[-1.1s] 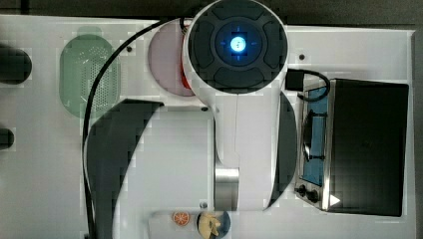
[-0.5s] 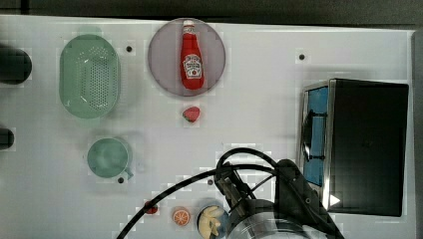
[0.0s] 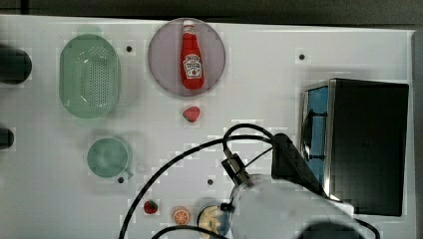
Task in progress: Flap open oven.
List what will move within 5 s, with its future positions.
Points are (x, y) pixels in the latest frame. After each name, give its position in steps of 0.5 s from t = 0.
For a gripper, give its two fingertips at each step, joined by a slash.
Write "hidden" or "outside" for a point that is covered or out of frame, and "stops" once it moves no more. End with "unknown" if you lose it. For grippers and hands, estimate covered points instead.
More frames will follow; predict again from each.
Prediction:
blue oven door with black handle: (315, 137) (315, 137) (315, 137) (315, 137) (315, 137) (315, 137) (310, 136) (293, 133) (282, 132) (278, 132) (278, 132)
gripper: (250, 194)/(241, 178) (272, 170)/(261, 159) (318, 148)/(306, 144) (339, 153)/(328, 151) (336, 144)/(324, 143) (328, 142)/(316, 143) (317, 139)/(306, 139) (283, 132)/(274, 133) (256, 139)/(248, 140) (254, 134)/(246, 135) (238, 124)/(229, 121)

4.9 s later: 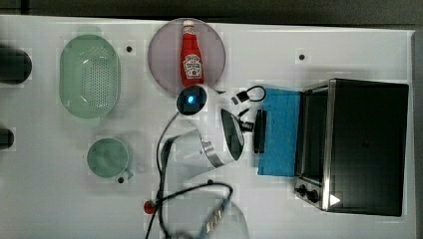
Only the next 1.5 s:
gripper: (243, 129)/(235, 127) (231, 99)/(220, 91) (256, 121)/(243, 107) (240, 125)/(231, 112)

